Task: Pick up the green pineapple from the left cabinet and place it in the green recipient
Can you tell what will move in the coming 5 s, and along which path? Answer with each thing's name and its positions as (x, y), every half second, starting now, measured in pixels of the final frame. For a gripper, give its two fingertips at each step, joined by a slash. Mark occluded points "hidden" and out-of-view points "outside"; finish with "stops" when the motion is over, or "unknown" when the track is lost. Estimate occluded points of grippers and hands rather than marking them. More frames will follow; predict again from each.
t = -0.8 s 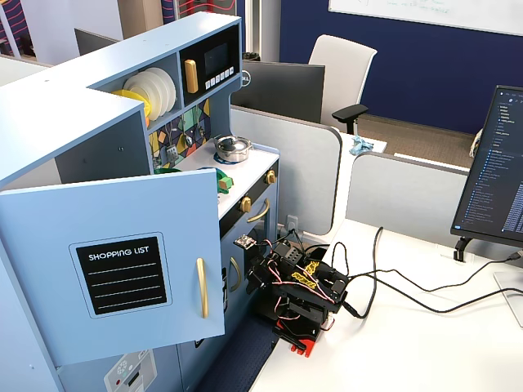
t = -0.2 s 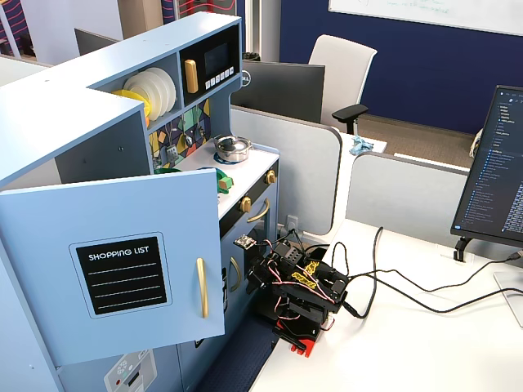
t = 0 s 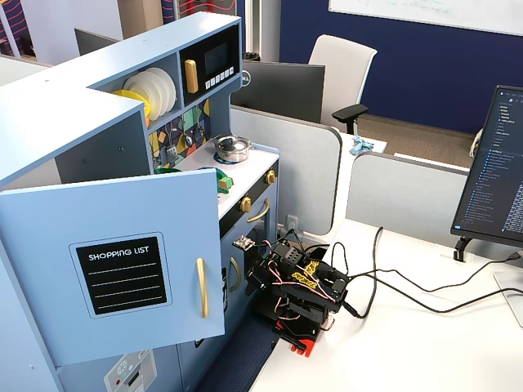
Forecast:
black robot gripper: (248, 292)/(250, 294) (228, 297)/(238, 300) (187, 280)/(194, 296) (173, 274)/(180, 294) (159, 267)/(165, 291) (145, 266)/(151, 289) (132, 274)/(136, 287) (160, 262)/(163, 274) (184, 240)/(186, 251) (190, 187)/(186, 196) (180, 176)/(174, 188)

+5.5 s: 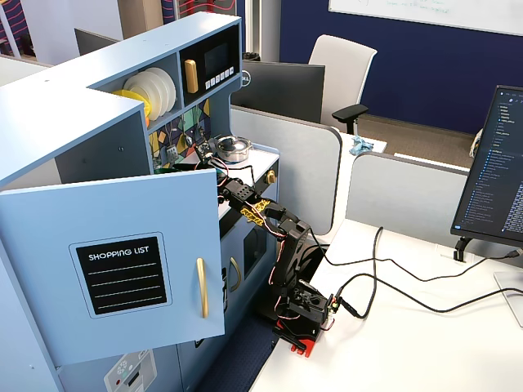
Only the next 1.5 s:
black robot gripper: (170, 166)/(163, 180) (198, 178)/(190, 191) (222, 278)/(226, 283) (241, 296)/(244, 298)

